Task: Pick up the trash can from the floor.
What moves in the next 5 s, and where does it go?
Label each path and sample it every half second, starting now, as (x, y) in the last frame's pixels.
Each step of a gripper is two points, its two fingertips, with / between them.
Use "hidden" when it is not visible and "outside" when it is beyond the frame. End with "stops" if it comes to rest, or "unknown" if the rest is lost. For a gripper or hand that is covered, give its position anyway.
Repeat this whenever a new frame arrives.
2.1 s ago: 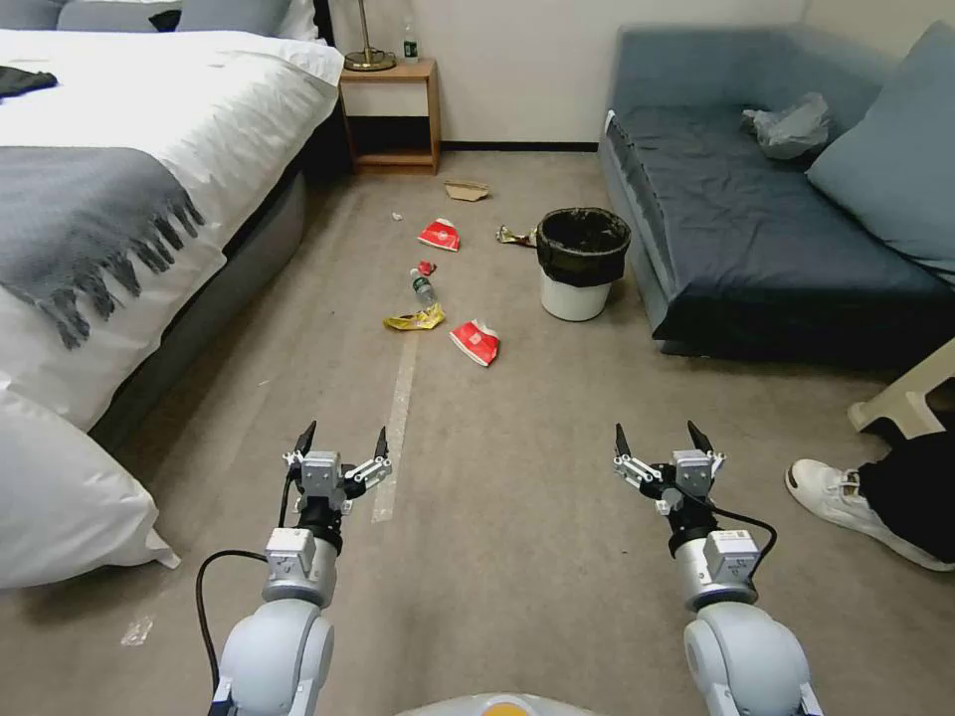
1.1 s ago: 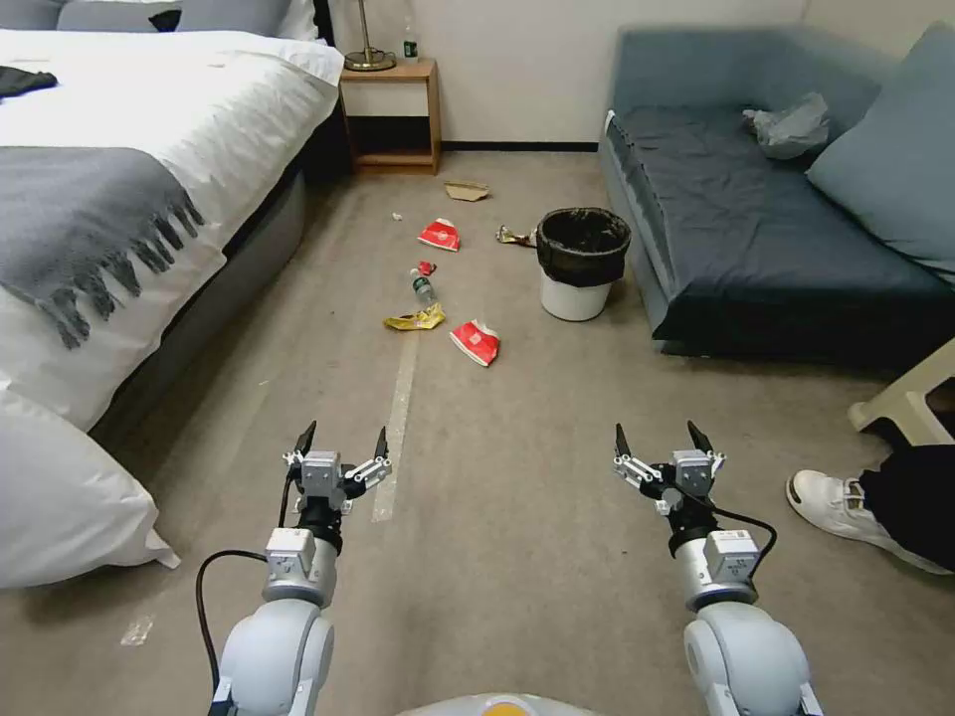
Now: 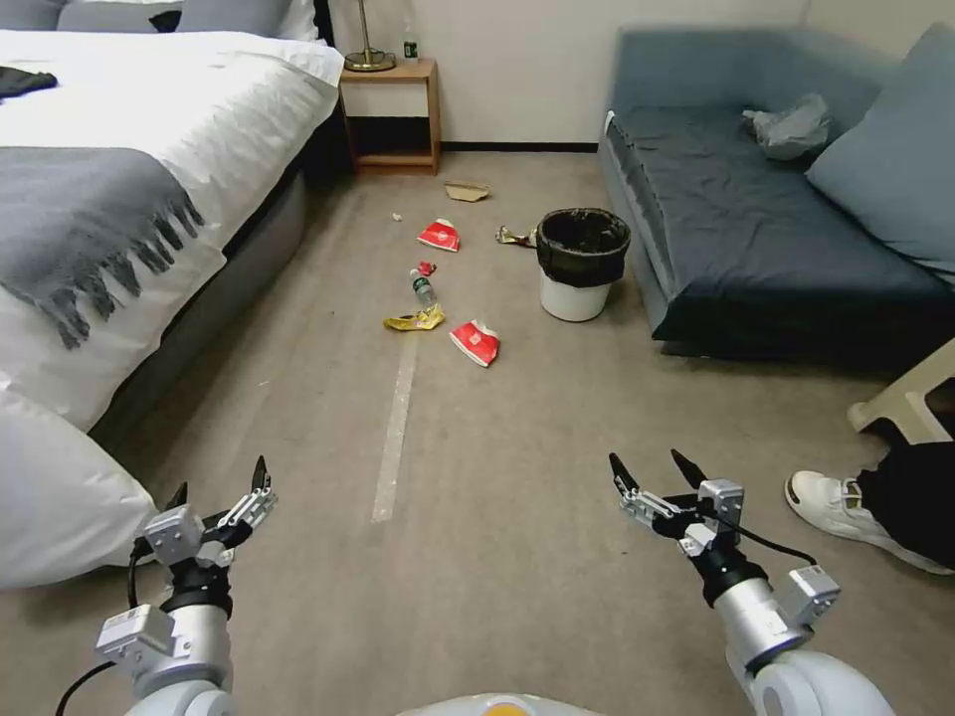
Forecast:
white trash can with black liner: (580, 263) (577, 263) (532, 261) (469, 258) (439, 260) (438, 261) (436, 271) (433, 280) (433, 298) (430, 324) (426, 355)

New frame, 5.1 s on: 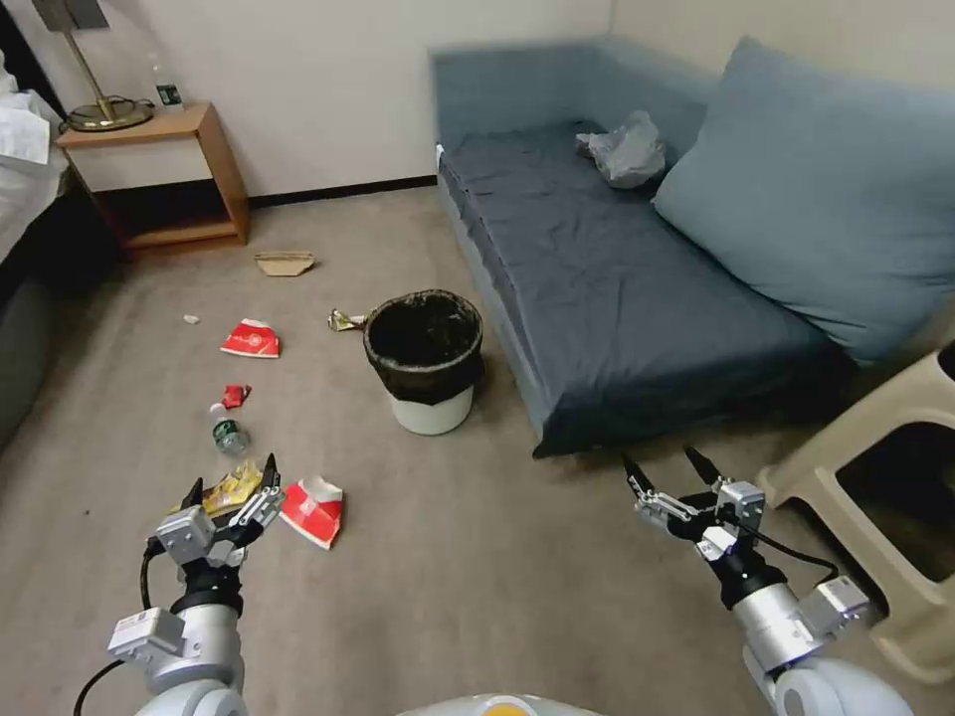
white trash can with black liner: (425, 361) (420, 398) (415, 428) (413, 440) (413, 440) (413, 440) (413, 440) (413, 440) (422, 439) (429, 434) (420, 423)
robot's left gripper: (201, 477)/(271, 450) (201, 476)/(272, 450) (202, 474)/(272, 449) (210, 465)/(278, 439) (234, 401)/(297, 380) (274, 391)/(329, 373) (326, 396)/(376, 379) (343, 408)/(392, 392) (363, 410)/(394, 400) (376, 407)/(381, 405) (366, 407)/(368, 406)
robot's right gripper: (685, 444)/(627, 452) (687, 442)/(628, 450) (686, 441)/(627, 450) (682, 436)/(624, 448) (674, 433)/(617, 446) (683, 437)/(626, 446) (699, 435)/(642, 440) (705, 430)/(649, 434) (714, 432)/(657, 434) stops

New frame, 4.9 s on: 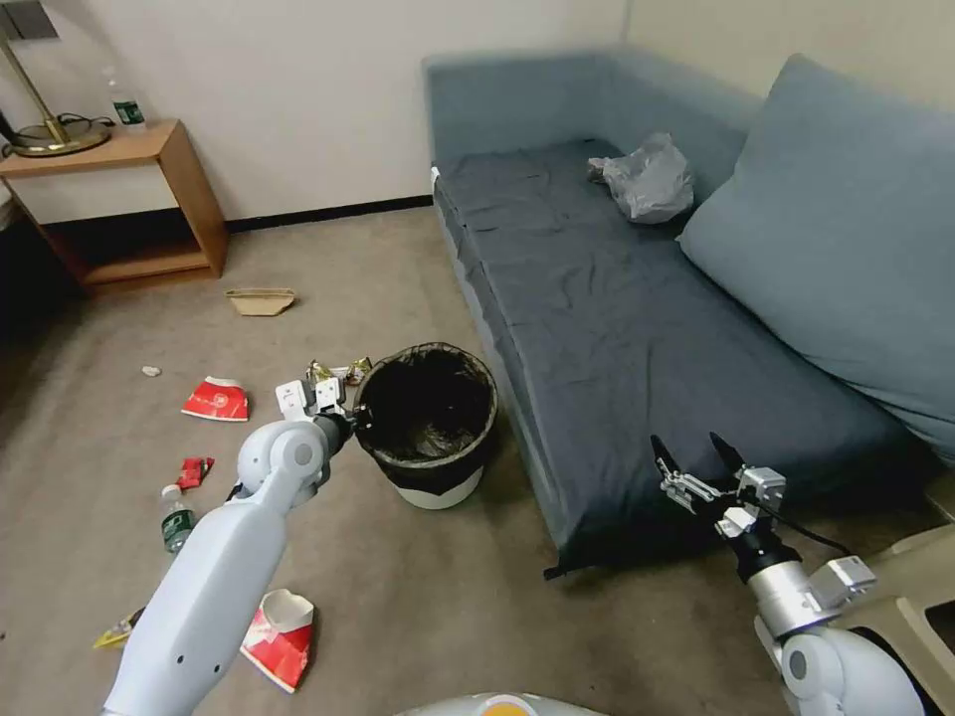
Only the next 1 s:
white trash can with black liner: (428, 424) (389, 422) (379, 424)
robot's left gripper: (373, 406)/(375, 405) (329, 407)/(331, 406) (315, 409)/(317, 408)

